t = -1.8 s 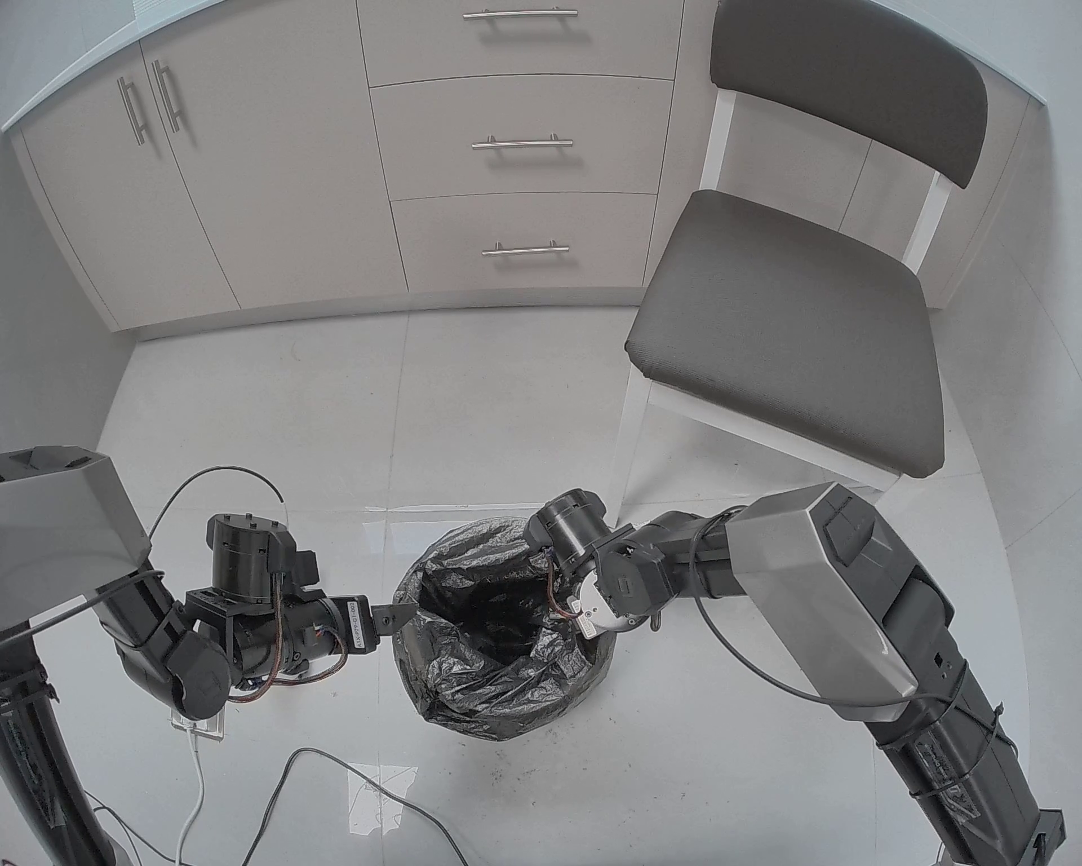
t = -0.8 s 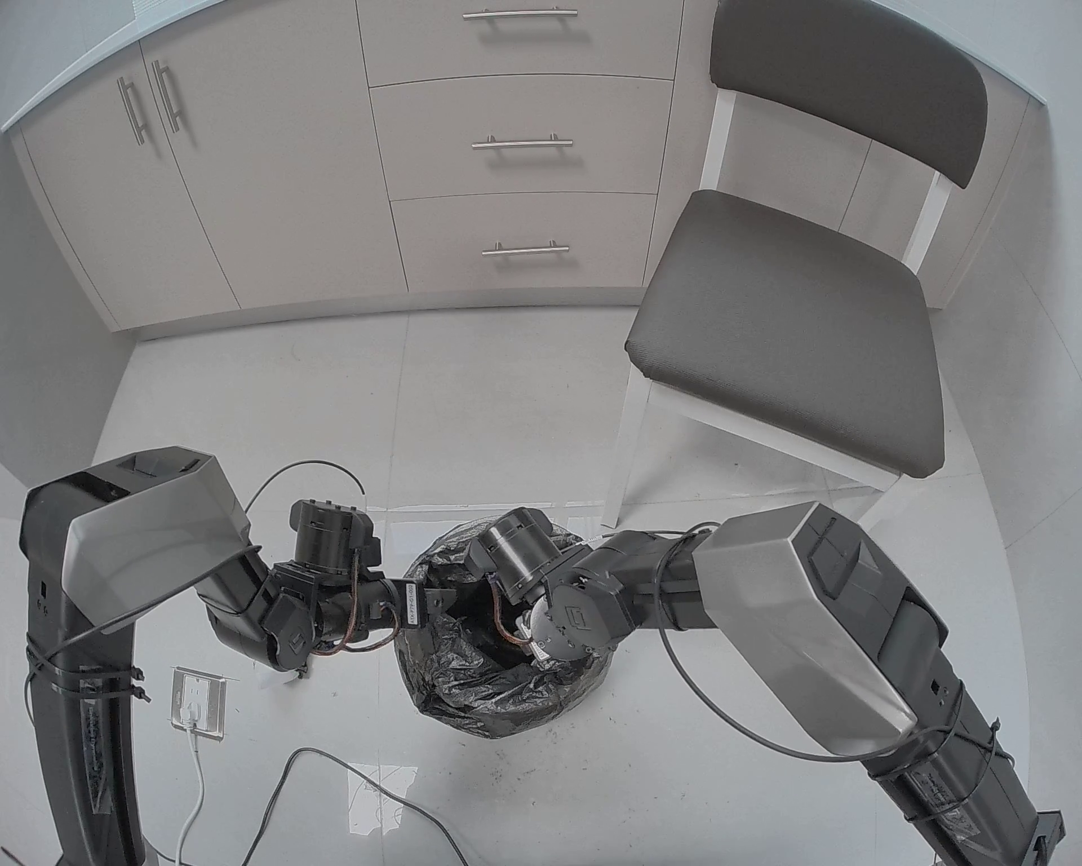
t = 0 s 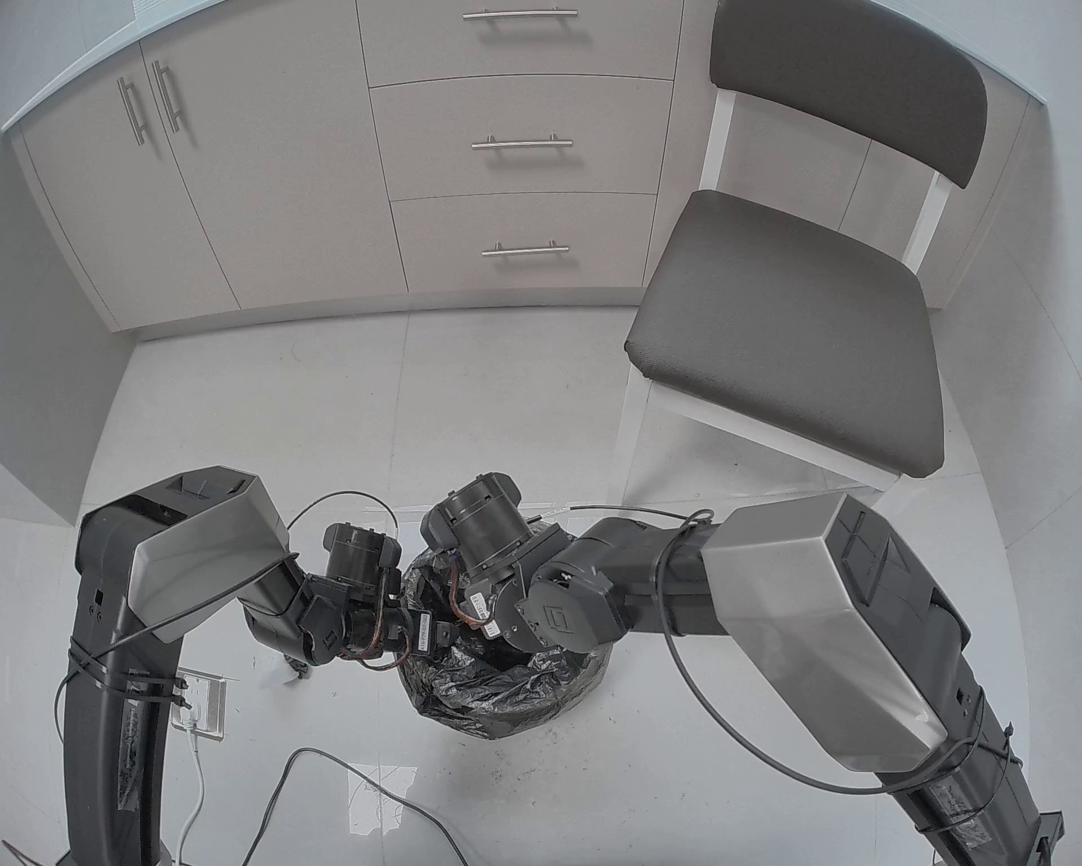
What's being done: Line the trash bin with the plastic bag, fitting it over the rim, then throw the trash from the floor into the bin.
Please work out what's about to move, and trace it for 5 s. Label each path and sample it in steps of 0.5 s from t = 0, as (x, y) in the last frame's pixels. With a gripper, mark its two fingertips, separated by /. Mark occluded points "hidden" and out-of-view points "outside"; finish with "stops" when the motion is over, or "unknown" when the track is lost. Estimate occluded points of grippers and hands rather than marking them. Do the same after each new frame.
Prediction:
robot's left gripper: (387, 626)/(455, 635) (390, 615)/(457, 621) (390, 620)/(457, 626) (390, 620)/(457, 626) (390, 616)/(457, 622) (385, 617)/(451, 617) (369, 574)/(443, 566) (281, 540)/(352, 526) (197, 525)/(258, 513) (201, 534)/(259, 528) (208, 510)/(263, 502)
robot's right gripper: (483, 596)/(565, 556) (465, 576)/(536, 524) (515, 537)/(586, 491) (541, 550)/(607, 506) (550, 572)/(614, 529) (545, 577)/(609, 529) (596, 576)/(659, 514) (821, 596)/(896, 540) (988, 492)/(1058, 515) outside outside

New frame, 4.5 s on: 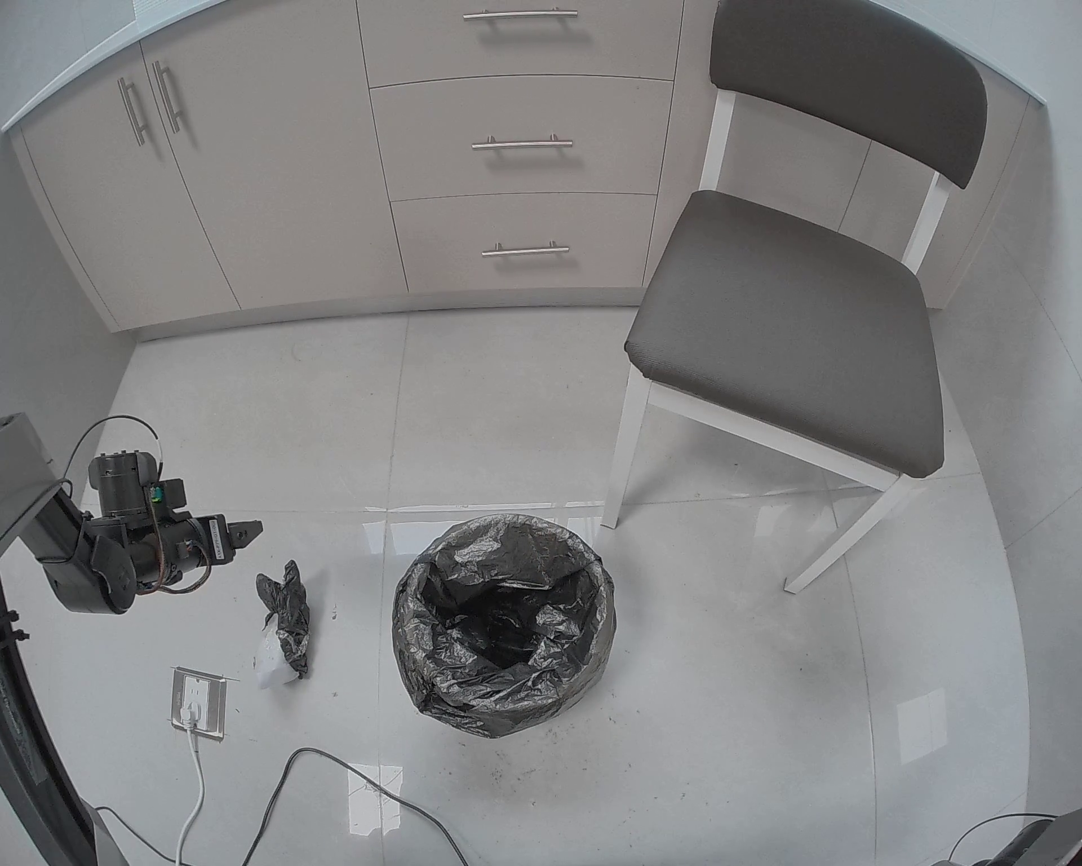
crumpled black and white trash: (282, 626) (282, 626) (282, 626) (282, 626) (282, 626) (282, 626) (282, 626) (284, 630) (286, 636) (289, 643) (294, 595)
robot's left gripper: (201, 534)/(259, 528) (208, 510)/(263, 502) (237, 518)/(290, 510) (267, 597)/(320, 590) (259, 657)/(313, 655) (262, 698)/(317, 698) (259, 689)/(313, 684) (259, 671)/(312, 664) (280, 684)/(299, 681) (286, 707)/(292, 706) (272, 641)/(278, 640)
robot's right gripper: outside outside outside outside (1080, 203)/outside (1080, 194)/outside (1081, 189)/outside (1078, 184)/outside outside outside outside

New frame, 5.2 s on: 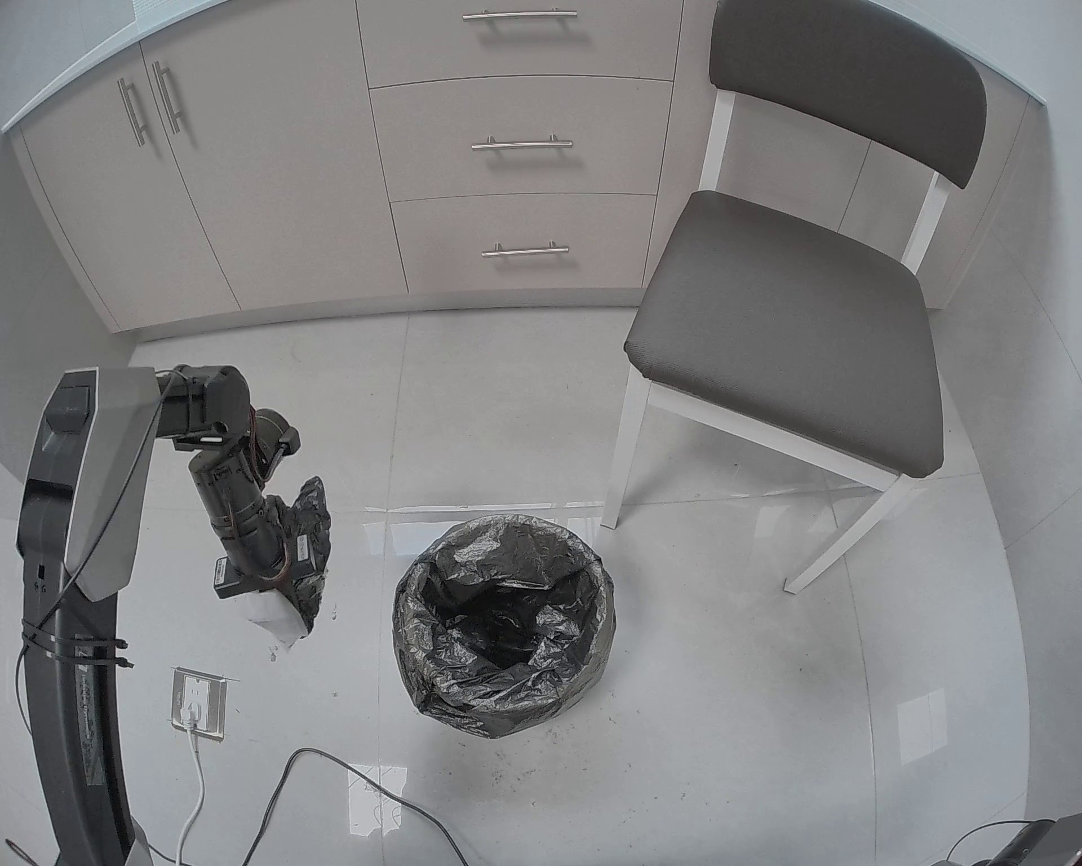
crumpled black and white trash: (296, 570) (376, 522) (456, 512) (500, 536) (523, 597) (527, 611) (527, 611) (527, 611) (527, 611) (529, 613) (548, 630)
robot's left gripper: (290, 627)/(297, 625) (377, 580)/(384, 574) (476, 569)/(484, 564) (517, 607)/(525, 604) (480, 632)/(563, 598) (458, 636)/(541, 596) (386, 580)/(469, 519) (316, 532)/(402, 456) (189, 608)/(292, 541) (26, 518)/(82, 418) outside/(18, 543)
robot's right gripper: outside outside outside (1057, 95)/outside (1014, 90)/(1049, 194) (853, 119)/(917, 215) (663, 277)/(668, 280) (560, 383)/(564, 384) (557, 532)/(560, 532) (574, 628)/(577, 628) (579, 676)/(582, 675)

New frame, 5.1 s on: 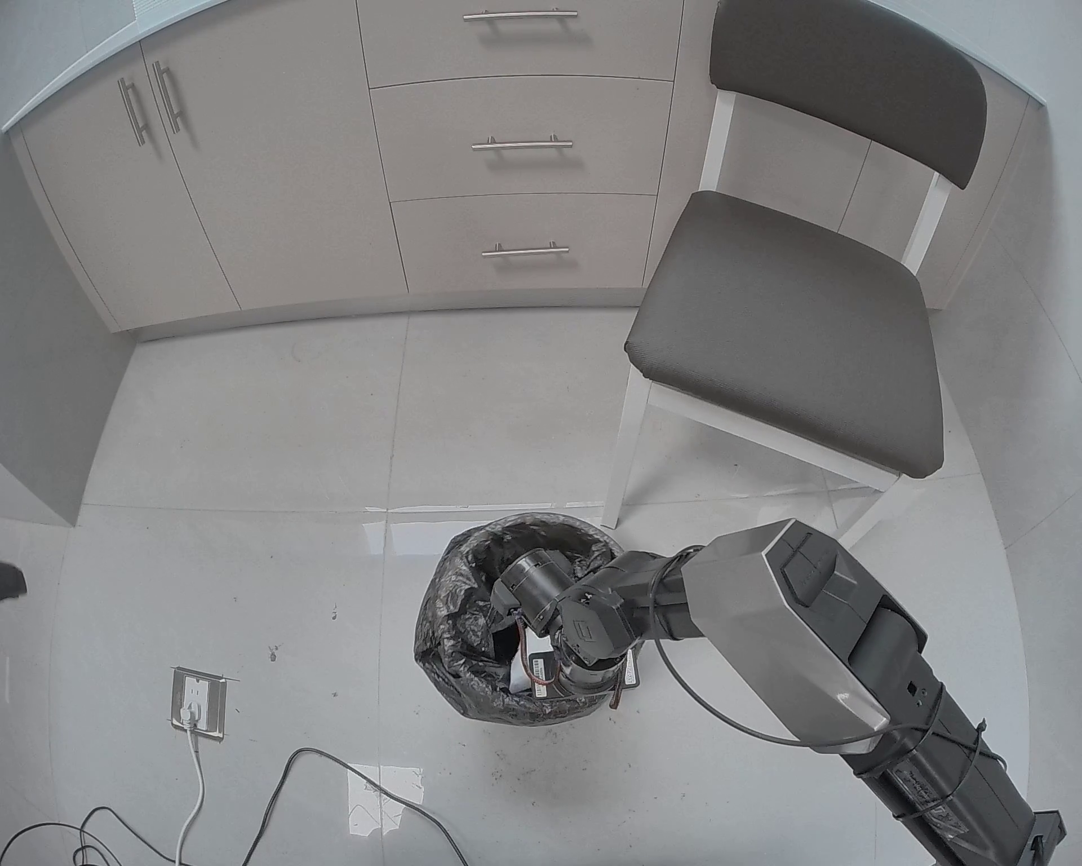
round trash bin: (527, 619) (545, 613) (560, 609) stops
black plastic bin liner: (526, 617) (544, 612) (558, 607) stops
crumpled black and white trash: (553, 634) (567, 637) (579, 640) stops
robot's left gripper: outside/(20, 580) (46, 696)/(78, 658) (52, 702)/(85, 665) (52, 704)/(83, 668) (44, 700)/(73, 663) outside/(9, 653) outside/(27, 720) (18, 720)/(82, 734) (44, 726)/(118, 760) stops
robot's right gripper: (575, 685)/(578, 684) (538, 660)/(542, 660) (556, 596)/(559, 595) (583, 620)/(586, 619) (583, 624)/(586, 623) (605, 520)/(608, 519) (722, 413)/(726, 413) (1014, 409)/(1016, 408) outside stops

